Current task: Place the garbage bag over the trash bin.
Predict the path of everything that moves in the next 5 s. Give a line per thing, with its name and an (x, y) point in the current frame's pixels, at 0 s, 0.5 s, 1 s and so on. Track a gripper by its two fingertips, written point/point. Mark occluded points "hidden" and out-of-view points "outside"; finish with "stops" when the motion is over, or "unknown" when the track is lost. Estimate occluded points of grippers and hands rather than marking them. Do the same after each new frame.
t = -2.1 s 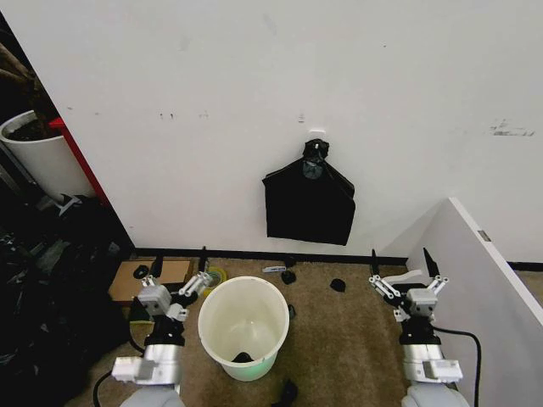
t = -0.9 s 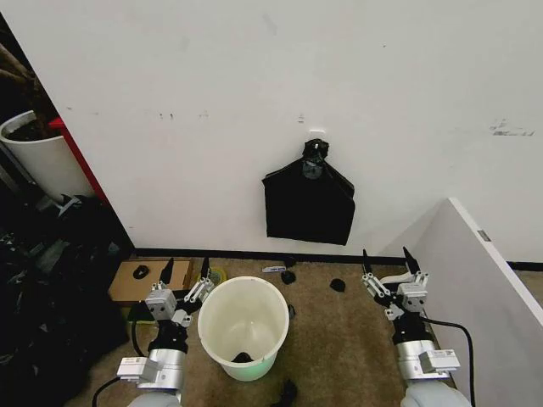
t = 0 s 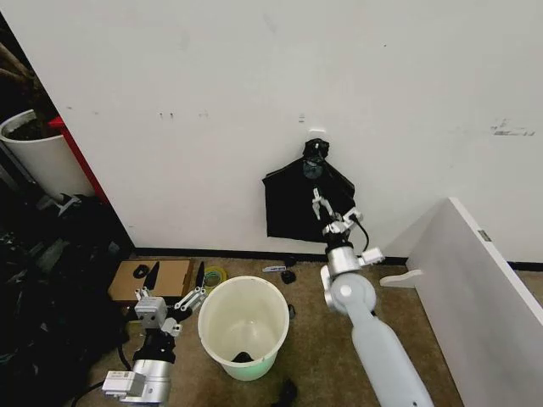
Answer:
black garbage bag: (309, 199) (309, 199) (309, 199) (309, 199) (309, 198) (303, 197) (302, 207) (302, 213) (301, 211) (319, 216) (317, 215)
robot's right gripper: (329, 196)/(316, 184) (316, 181)/(309, 165) (318, 175)/(309, 159) (315, 169)/(310, 162) (315, 176)/(315, 176) (302, 219)/(302, 219) (295, 268)/(295, 268) (292, 297)/(292, 297) (301, 269)/(294, 273) (335, 272)/(306, 284) (345, 299)/(308, 309)

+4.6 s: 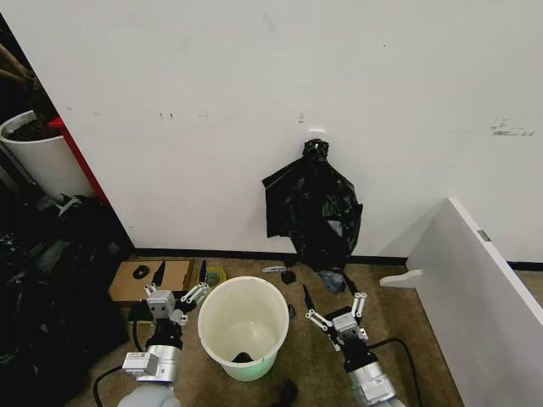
black garbage bag: (323, 217) (316, 214) (308, 211) (307, 212) (310, 215) (316, 215) (308, 212) (300, 208) (303, 209) stops
robot's left gripper: (166, 262)/(203, 261) (163, 259)/(199, 258) (165, 257)/(201, 256) (166, 259)/(202, 258) (162, 266)/(199, 263) (163, 265)/(200, 263) (164, 260)/(201, 258) (170, 228)/(205, 232) (181, 193)/(214, 204) (249, 196)/(274, 217) (266, 194)/(282, 217)
robot's right gripper: (339, 273)/(307, 286) (343, 309)/(306, 316) (354, 243)/(318, 255) (317, 221)/(291, 242) (331, 223)/(309, 241) (336, 226)/(325, 234) (327, 232)/(326, 232) (313, 219)/(313, 219) (318, 211)/(318, 211) (307, 216)/(306, 216) (298, 217)/(298, 218)

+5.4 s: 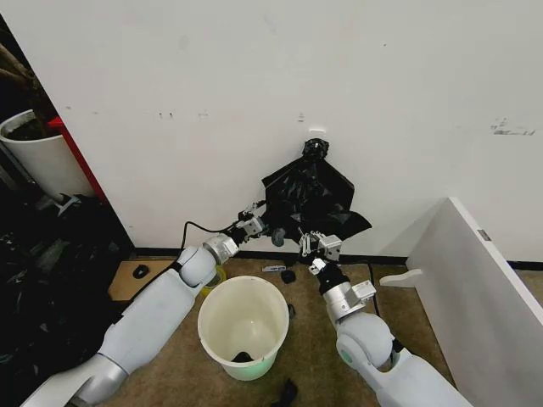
black garbage bag: (309, 210) (299, 208) (290, 211) (286, 233) (278, 256) (263, 279) (249, 303) (241, 287) (239, 298) (237, 315) (242, 317)
robot's left gripper: (267, 198)/(276, 210) (262, 201)/(262, 201) (248, 199)/(248, 199) (244, 226)/(244, 226) (212, 234)/(213, 234) (216, 268)/(216, 268) (203, 302)/(203, 302) (196, 283)/(196, 283) (191, 298)/(191, 298) (190, 307)/(190, 307) (188, 320)/(188, 320)
robot's right gripper: (299, 216)/(299, 217) (300, 217)/(300, 218) (310, 232)/(310, 232) (309, 268)/(308, 268) (299, 281)/(299, 281) (284, 296)/(284, 296) (278, 325)/(278, 325) (264, 301)/(264, 301) (271, 305)/(271, 305) (267, 317)/(266, 317) (289, 334)/(289, 334)

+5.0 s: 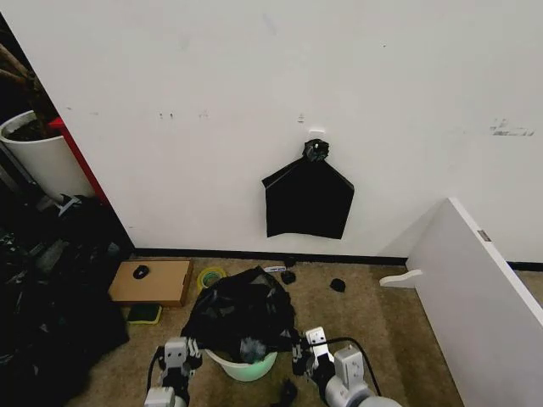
black garbage bag: (242, 317) (234, 335) (238, 337) (240, 340) (242, 343) (247, 348) (247, 349) (242, 349) (239, 351) stops
robot's left gripper: (188, 320)/(188, 320) (175, 342)/(175, 342) (182, 346)/(182, 346) (184, 350)/(184, 350) (182, 348)/(185, 348) (181, 348)/(204, 351) (173, 344)/(208, 355) (177, 329)/(208, 349) (170, 343)/(191, 375) (168, 337)/(183, 373) (155, 328)/(163, 367)
robot's right gripper: (289, 334)/(289, 334) (290, 351)/(289, 351) (295, 348)/(295, 348) (299, 348)/(299, 348) (309, 355)/(298, 363) (330, 347)/(303, 368) (329, 345)/(300, 364) (330, 344)/(302, 363) (328, 344)/(300, 361) (328, 342)/(300, 359) (332, 341)/(304, 358)

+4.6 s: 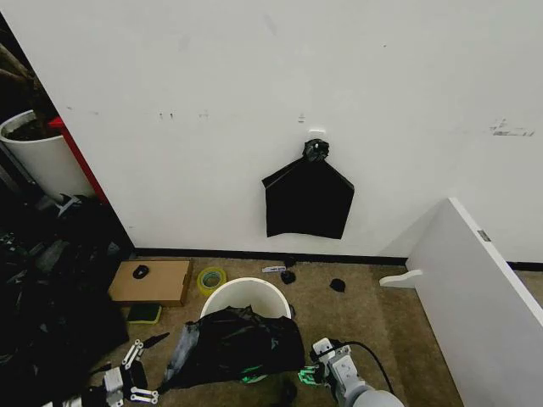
robot's left gripper: (167, 336)/(182, 373) (152, 324)/(162, 362) (168, 315)/(182, 355) (181, 313)/(196, 352) (233, 302)/(254, 339) (241, 295)/(257, 331) (253, 289)/(272, 320) (253, 284)/(275, 311) (246, 276)/(271, 302) (168, 238)/(205, 249) (105, 252)/(147, 249)
robot's right gripper: (329, 341)/(301, 358) (330, 344)/(302, 361) (307, 334)/(283, 360) (295, 344)/(284, 386) (294, 343)/(282, 384) (290, 342)/(280, 385) (287, 344)/(276, 389) (282, 352)/(274, 401) (285, 334)/(273, 382) (312, 272)/(285, 285) (293, 279)/(268, 292)

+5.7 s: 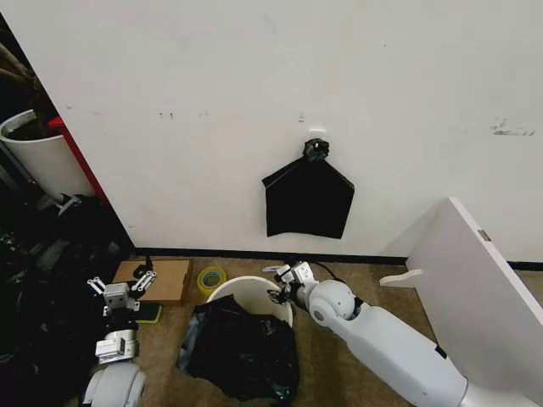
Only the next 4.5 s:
black garbage bag: (240, 350) (246, 344) (253, 338) (257, 338) (258, 344) (258, 344) (259, 344) (260, 343) (266, 339) (266, 340)
white plastic trash bin: (248, 326) (259, 327) (270, 328) (277, 329) stops
robot's left gripper: (105, 256)/(146, 252) (106, 258)/(147, 254) (130, 257)/(167, 256) (136, 259)/(174, 261) (137, 262)/(175, 264) (136, 264)/(174, 266) (144, 278)/(180, 280) (204, 304)/(234, 308) (223, 322)/(252, 322) (229, 328)/(259, 326)
robot's right gripper: (282, 282)/(269, 289) (278, 290)/(277, 291) (302, 301)/(301, 301) (321, 311)/(317, 310) (323, 300)/(302, 300) (293, 307)/(267, 319) (288, 305)/(278, 310) (286, 305)/(286, 305) (293, 294)/(293, 294) (293, 300)/(292, 300)

